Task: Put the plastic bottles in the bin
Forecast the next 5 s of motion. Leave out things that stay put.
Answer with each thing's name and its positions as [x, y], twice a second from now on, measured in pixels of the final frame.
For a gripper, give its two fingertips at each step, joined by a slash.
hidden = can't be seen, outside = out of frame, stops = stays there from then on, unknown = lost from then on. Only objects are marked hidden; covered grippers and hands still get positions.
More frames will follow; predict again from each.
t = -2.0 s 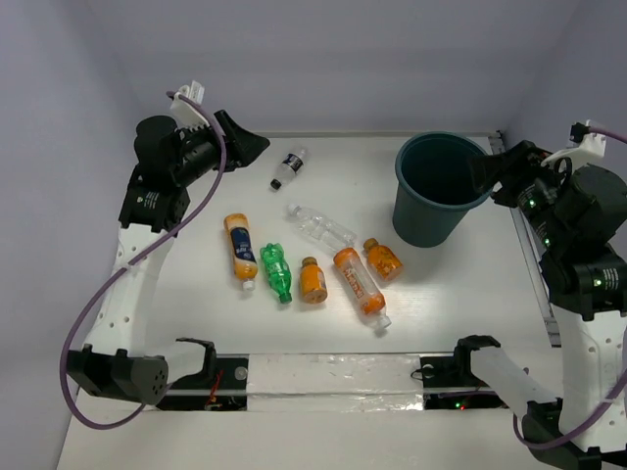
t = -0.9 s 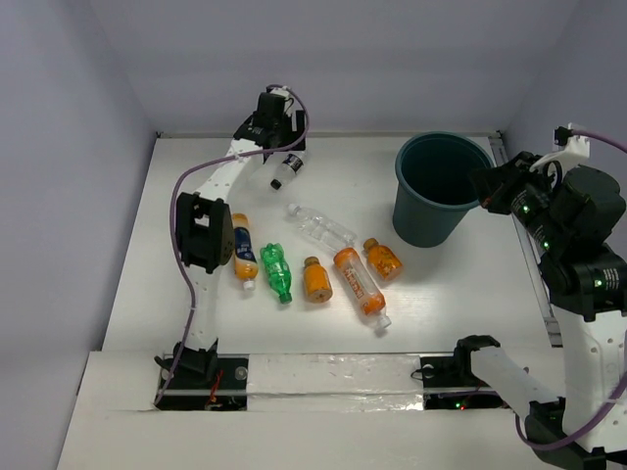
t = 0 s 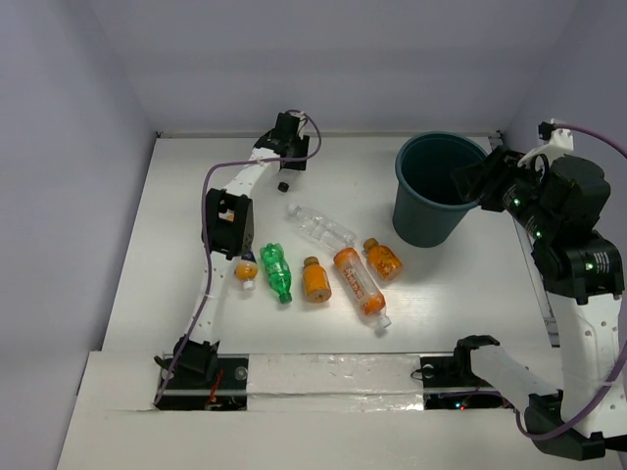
small clear bottle with black label: [292, 168] [311, 104] [428, 75] [446, 135] hidden hidden hidden hidden hidden hidden hidden
large clear bottle: [322, 227] [322, 227] [322, 227] [322, 227] [322, 227] [322, 227] [322, 227] [323, 227] [341, 204] [402, 120] [514, 92]
left gripper: [284, 165]/[303, 169] [310, 94]/[324, 100] [431, 67]/[441, 73] [448, 122]/[460, 128] [429, 116]/[455, 124] [287, 63]/[301, 69] [206, 32]/[213, 37] [233, 63]/[238, 68] [241, 150]/[244, 154] [238, 203]/[240, 208] [240, 223]/[242, 230]
right gripper: [452, 175]/[452, 171] [457, 180]/[456, 176] [461, 187]/[461, 183] [466, 195]/[466, 191] [457, 193]/[457, 189] [383, 208]/[396, 201] [329, 218]/[349, 208] [307, 222]/[327, 209] [320, 205]/[335, 187] [389, 127]/[388, 95] [498, 92]/[521, 83]

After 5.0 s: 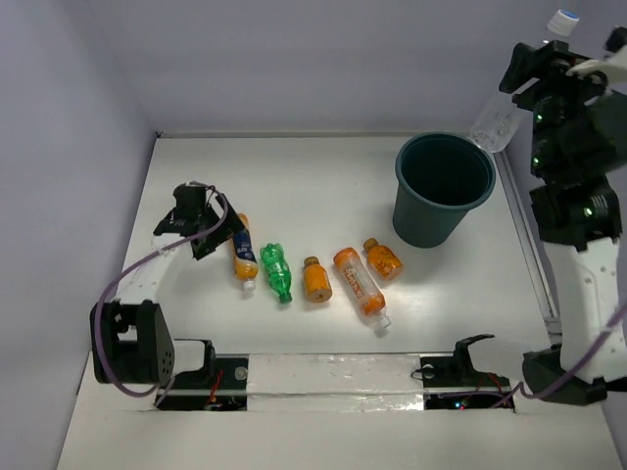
large clear bottle: [518, 88] [454, 142] [423, 200] stops
orange bottle with blue label: [241, 251] [241, 251] [242, 250] [235, 160] [346, 124] [419, 120] [439, 151] [448, 192] [450, 203] stops
tall bottle with orange label: [361, 286] [361, 286] [361, 286] [361, 286] [361, 286] [361, 286] [361, 286] [361, 286] [360, 285] [359, 285] [371, 258]
left gripper: [241, 222]/[241, 230] [229, 233]/[248, 225] [227, 238]/[246, 229] [218, 140]/[236, 134] [331, 102]/[348, 95] [408, 93]/[427, 86] [394, 114]/[414, 109] [313, 152]/[320, 148] [277, 205]/[285, 199] [263, 239]/[278, 231] [255, 263]/[274, 252]
right gripper: [503, 89]/[525, 79] [443, 123]/[465, 124] [450, 128]/[470, 136] [461, 174]/[461, 169] [456, 224]/[456, 220] [455, 254]/[455, 250] [437, 259]/[439, 255] [389, 264]/[392, 259] [358, 266]/[371, 256] [344, 264]/[365, 254] [350, 236]/[376, 227]

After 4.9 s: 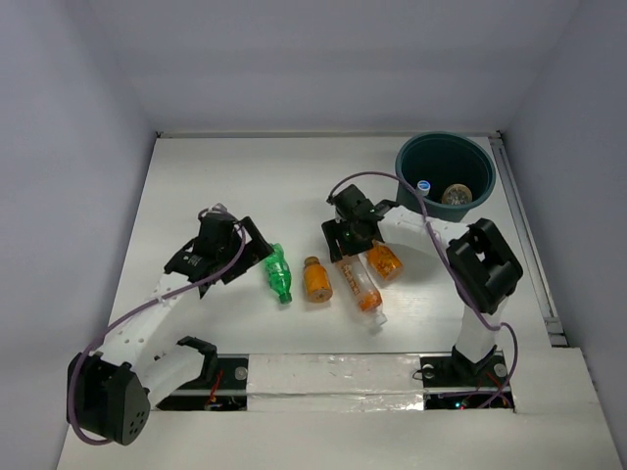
tall bottle with orange label: [359, 282] [417, 162] [440, 127] [437, 150] [431, 176] [439, 179] stops
green bottle: [277, 272] [277, 272] [277, 272] [279, 274] [279, 277] [278, 272] [260, 193] [303, 159] [347, 125] [393, 115] [416, 173]
small orange bottle: [317, 280] [317, 280] [317, 280] [319, 280] [322, 279] [318, 280] [311, 281] [369, 236] [428, 192] [482, 158] [494, 150]
left gripper: [254, 262]/[273, 252] [258, 264]/[278, 253] [259, 266]/[279, 256] [258, 269]/[282, 256] [257, 271]/[285, 255] [259, 262]/[281, 250] [244, 184]/[261, 169] [287, 152]/[304, 134] [330, 119]/[348, 99] [377, 105]/[397, 83] [403, 126]/[429, 112]
right gripper: [334, 261]/[361, 251] [412, 134]/[435, 136] [440, 94]/[463, 103] [439, 112]/[460, 120] [418, 152]/[435, 150] [339, 250]/[364, 245] [308, 279]/[330, 271] [364, 245]/[378, 229] [420, 211]/[427, 187] [471, 188]/[471, 157] [475, 176]/[484, 149]

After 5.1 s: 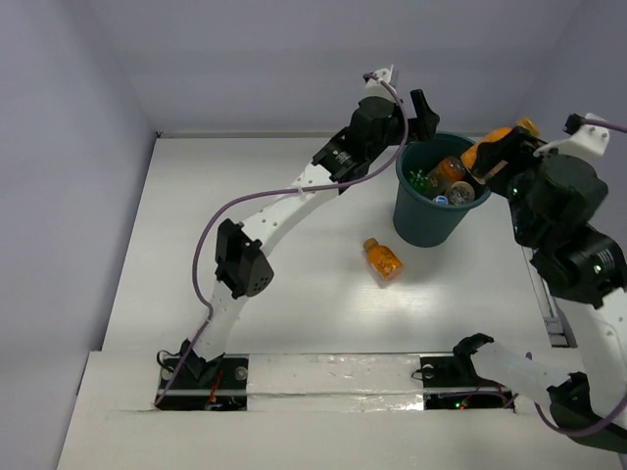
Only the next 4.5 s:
small orange bottle: [498, 148] [476, 153] [459, 162] [442, 170] [443, 171] stops
small orange bottle: [383, 259] [383, 259] [383, 259] [383, 259] [398, 209] [414, 151] [422, 132] [420, 155] [420, 171] [421, 169]
left gripper: [409, 131]/[438, 119] [393, 168]/[423, 157] [379, 216]/[410, 205] [364, 263]/[397, 254] [381, 213]/[412, 203] [398, 157]/[427, 145] [405, 134]/[433, 125] [399, 142]/[433, 140] [379, 141]/[418, 141] [317, 153]/[329, 115]
right gripper: [476, 173]/[487, 147] [462, 176]/[471, 152] [455, 183]/[459, 160] [448, 190]/[447, 168] [455, 196]/[454, 179] [468, 196]/[468, 187] [477, 197]/[476, 193] [474, 200]/[473, 195] [472, 199]/[472, 194] [482, 186]/[481, 180]

